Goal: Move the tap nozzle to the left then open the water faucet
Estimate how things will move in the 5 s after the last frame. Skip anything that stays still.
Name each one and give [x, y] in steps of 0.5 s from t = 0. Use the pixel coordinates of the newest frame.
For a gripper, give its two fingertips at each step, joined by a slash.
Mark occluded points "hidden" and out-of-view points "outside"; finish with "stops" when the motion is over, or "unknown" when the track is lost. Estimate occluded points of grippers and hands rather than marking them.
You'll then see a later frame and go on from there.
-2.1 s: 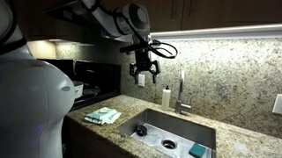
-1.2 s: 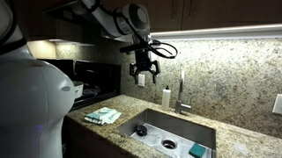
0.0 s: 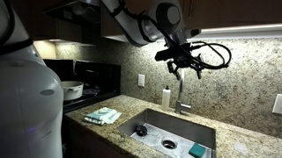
gripper: [199, 78]/[180, 80] [200, 78]/[182, 79] [199, 78]/[181, 79] [193, 83]/[177, 82] [188, 80]/[172, 79] [186, 86]/[171, 83] [189, 100]/[176, 95] [187, 101]/[175, 96] [187, 101]/[175, 95] [193, 105]/[180, 100] [208, 100]/[194, 94]

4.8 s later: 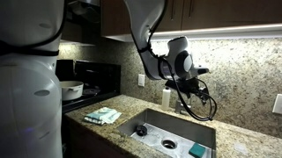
curved chrome faucet spout: [182, 83] [182, 83] [182, 83] [179, 83] [175, 82] stops
gripper: [203, 104]/[190, 98] [213, 98]/[199, 92] [203, 100]/[191, 94] [194, 98]/[183, 92] [177, 96]/[167, 91] [177, 98]/[166, 93] [197, 103]/[183, 98] [203, 105]/[188, 100] [204, 105]/[189, 100] [199, 100]/[186, 96] [202, 96]/[190, 92]

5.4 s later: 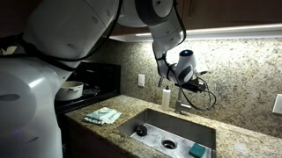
gripper: [200, 92]/[188, 88] [198, 95]/[187, 90] [209, 101]/[196, 96] [204, 99]/[192, 95] [205, 96]/[192, 93] [204, 97]/[191, 94] [202, 98]/[190, 94] [202, 100]/[190, 96] [202, 101]/[190, 97] [202, 100]/[190, 97] [206, 102]/[193, 98]

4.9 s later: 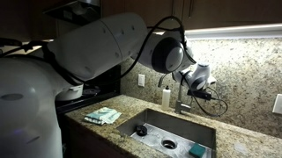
gripper: [205, 101]/[193, 98] [203, 100]/[191, 96] [197, 94]/[186, 90] [202, 94]/[191, 90] [215, 97]/[202, 93] [214, 109]/[200, 104] [212, 115]/[197, 109] [210, 118]/[195, 112] [201, 141]/[186, 133] [197, 140]/[180, 133] [198, 125]/[179, 119]

